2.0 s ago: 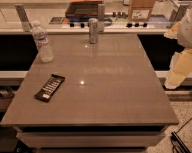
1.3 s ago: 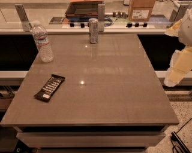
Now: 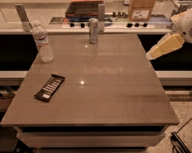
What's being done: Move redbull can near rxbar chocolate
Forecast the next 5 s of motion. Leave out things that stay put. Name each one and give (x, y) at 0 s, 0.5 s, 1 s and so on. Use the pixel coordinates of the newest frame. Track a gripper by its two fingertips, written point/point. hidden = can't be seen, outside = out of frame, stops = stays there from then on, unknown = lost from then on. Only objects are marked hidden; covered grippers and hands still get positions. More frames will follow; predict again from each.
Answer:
robot gripper: (149, 57)/(151, 51) (137, 49)/(140, 44) (126, 42)/(129, 37) (123, 42)/(126, 37) (112, 41)/(116, 36) (105, 39)/(109, 34) (100, 37)/(104, 32) (95, 37)/(99, 32) (91, 37)/(95, 31) (88, 36)/(92, 31) (86, 34)/(91, 29)

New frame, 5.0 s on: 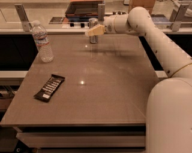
silver Red Bull can: (94, 31) (94, 31) (94, 31) (92, 31) (92, 31) (91, 31) (90, 32) (92, 31) (92, 31) (91, 32) (88, 36)
robot gripper: (86, 34)/(91, 29) (85, 33)/(90, 28) (85, 31)/(90, 27) (86, 29)/(90, 25) (86, 28)/(90, 25) (86, 28)/(89, 25) (85, 28)/(88, 25) (86, 28)/(89, 24) (86, 28)/(89, 24) (84, 29)/(88, 25) (82, 33)/(86, 28)

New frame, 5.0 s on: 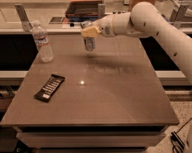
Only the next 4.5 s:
silver Red Bull can: (88, 36) (88, 40) (86, 45) (80, 50) (73, 56) (69, 62) (67, 69) (68, 71) stops
robot gripper: (82, 33)/(86, 28) (81, 37)/(85, 32) (79, 42)/(83, 36) (72, 48)/(76, 42) (65, 53)/(70, 47) (60, 60)/(65, 53) (58, 68)/(62, 60) (58, 71)/(63, 62) stops

